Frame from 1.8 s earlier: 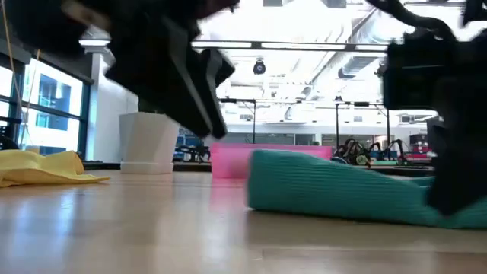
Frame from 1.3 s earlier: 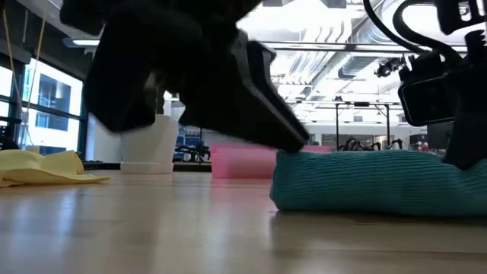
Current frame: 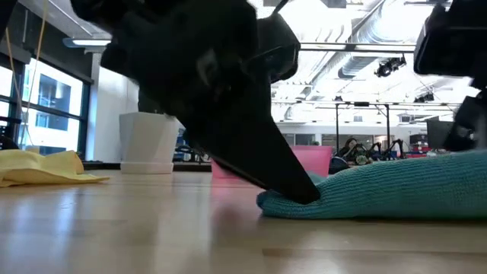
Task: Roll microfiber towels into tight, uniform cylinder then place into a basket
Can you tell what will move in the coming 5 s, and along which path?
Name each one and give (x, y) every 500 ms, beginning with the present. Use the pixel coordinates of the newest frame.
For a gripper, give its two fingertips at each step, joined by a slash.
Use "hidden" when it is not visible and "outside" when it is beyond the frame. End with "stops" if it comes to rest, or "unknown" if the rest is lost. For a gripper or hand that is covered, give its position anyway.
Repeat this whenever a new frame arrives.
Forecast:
teal microfiber towel: (392, 188) (389, 189) (382, 192) (373, 197) (375, 197) (386, 193) (396, 190) (397, 191) (397, 192) (394, 190) (393, 189)
robot's left gripper: (289, 233)/(290, 235) (312, 219)/(329, 202) (312, 215)/(329, 198) (312, 215)/(329, 198) (329, 104)/(335, 76) (332, 82)/(333, 70) (315, 104)/(314, 111) (326, 148)/(328, 165) (328, 186)/(329, 188) (304, 210)/(305, 209) (304, 209)/(305, 208)
robot's right gripper: outside (481, 106)/(439, 120) outside/(439, 161) (440, 218)/(409, 197) (443, 226)/(440, 224) (479, 228)/(478, 228) (469, 218)/(469, 218) (467, 215)/(467, 216) (466, 214)/(466, 215) (442, 136)/(418, 151) outside/(466, 132)

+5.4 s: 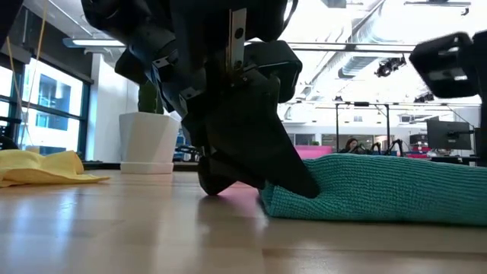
teal microfiber towel: (393, 190) (393, 190) (380, 189) (369, 190) (357, 191) (357, 187) (372, 184) (382, 183) (387, 183) (390, 185) (380, 184)
robot's left gripper: (299, 213)/(300, 212) (299, 214)/(300, 212) (297, 214)/(298, 213) (300, 212)/(301, 211) (304, 187)/(305, 185) (284, 184)/(282, 173) (261, 86)/(255, 81) (293, 120)/(288, 131) (317, 148)/(317, 159) (320, 165)/(320, 168) (297, 186)/(297, 183)
robot's right gripper: outside outside outside/(439, 172) (425, 202)/(395, 182) (432, 216)/(411, 204) (449, 236)/(448, 236) (414, 193)/(414, 193) (428, 189)/(429, 190) (426, 184)/(426, 185) (424, 182)/(424, 183) (421, 172)/(417, 182)

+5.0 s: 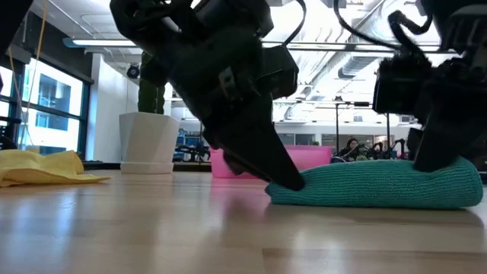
teal microfiber towel: (380, 184) (376, 177) (371, 179) (367, 180) (358, 186) (353, 189) (352, 187) (369, 181) (385, 183) (375, 184) (360, 185)
robot's left gripper: (297, 186)/(297, 183) (278, 196)/(280, 192) (280, 195)/(283, 191) (285, 193)/(288, 189) (288, 191)/(291, 186) (291, 188)/(294, 184) (307, 170)/(310, 164) (333, 130)/(335, 120) (318, 141)/(314, 139) (317, 115)/(314, 124) (325, 89)/(323, 87)
robot's right gripper: (421, 172)/(417, 182) (450, 53)/(406, 78) (426, 92)/(398, 96) (465, 113)/(423, 119) (457, 189)/(403, 171) (434, 213)/(393, 191) (421, 207)/(418, 206) (464, 225)/(463, 225) outside (457, 214)/(457, 214) (414, 214)/(413, 213)

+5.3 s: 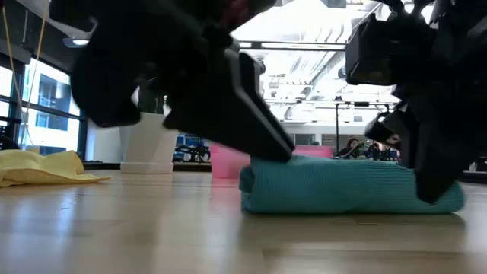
teal microfiber towel: (350, 186) (361, 189) (374, 186) (375, 186) (376, 187) (377, 188) (363, 189) (349, 191) (340, 191) (339, 188) (338, 186)
robot's left gripper: (296, 137)/(294, 144) (293, 164)/(292, 166) (300, 102)/(296, 108) (304, 155)/(298, 166) (301, 128)/(298, 136) (305, 149)/(302, 156) (300, 196)/(301, 205) (244, 236)/(244, 234) (243, 201)/(243, 200) (235, 200)/(235, 200) (235, 202)/(235, 201)
robot's right gripper: (434, 218)/(434, 218) (441, 217)/(441, 217) (468, 220)/(468, 220) (450, 214)/(450, 214) (449, 213)/(449, 213) (447, 206)/(447, 206) (450, 202)/(449, 202) (412, 191)/(406, 192) (456, 179)/(391, 166) (466, 134)/(414, 123) outside/(438, 94)

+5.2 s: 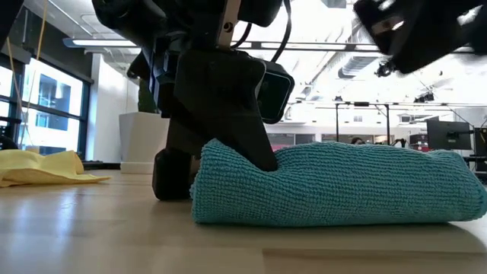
teal microfiber towel: (337, 185) (337, 185) (329, 187) (311, 188) (295, 186) (275, 188) (256, 190) (248, 178) (249, 177) (254, 179) (258, 186)
robot's left gripper: (240, 199)/(240, 198) (239, 197)/(240, 195) (238, 196)/(239, 195) (236, 196)/(237, 195) (232, 194)/(232, 192) (223, 193)/(223, 191) (200, 166)/(198, 152) (120, 125)/(104, 102) (163, 57)/(148, 43) (219, 143)/(213, 146) (195, 197)/(192, 199)
robot's right gripper: (477, 48)/(409, 67) outside/(449, 135) outside/(412, 180) (425, 205)/(379, 169) (368, 198)/(339, 167) (356, 216)/(338, 199) (353, 225)/(352, 224) (346, 219)/(346, 219) (329, 191)/(329, 192) (330, 183)/(330, 184) (323, 183)/(321, 191)

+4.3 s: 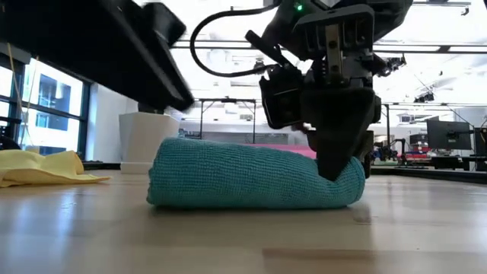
teal microfiber towel: (253, 176) (256, 183) (257, 185) (253, 181) (253, 184) (251, 190) (248, 193) (247, 192) (244, 192) (237, 196) (236, 187)
robot's left gripper: (200, 90)/(187, 87) (202, 192)/(193, 198) (182, 206)/(180, 206) (183, 209)/(181, 209) (196, 204)/(195, 203) (197, 203)/(197, 201) (197, 203)/(197, 201) (197, 203)/(197, 201) (194, 205)/(194, 200) (186, 186)/(179, 169) (166, 133)/(152, 111)
robot's right gripper: (329, 183)/(329, 184) (327, 184)/(327, 185) (314, 105)/(297, 135) (340, 93)/(309, 100) (350, 138)/(328, 136) (321, 193)/(306, 185) (330, 200)/(311, 193) (321, 195)/(304, 191) (343, 217)/(300, 203) (322, 219)/(306, 212) (327, 220)/(324, 221)

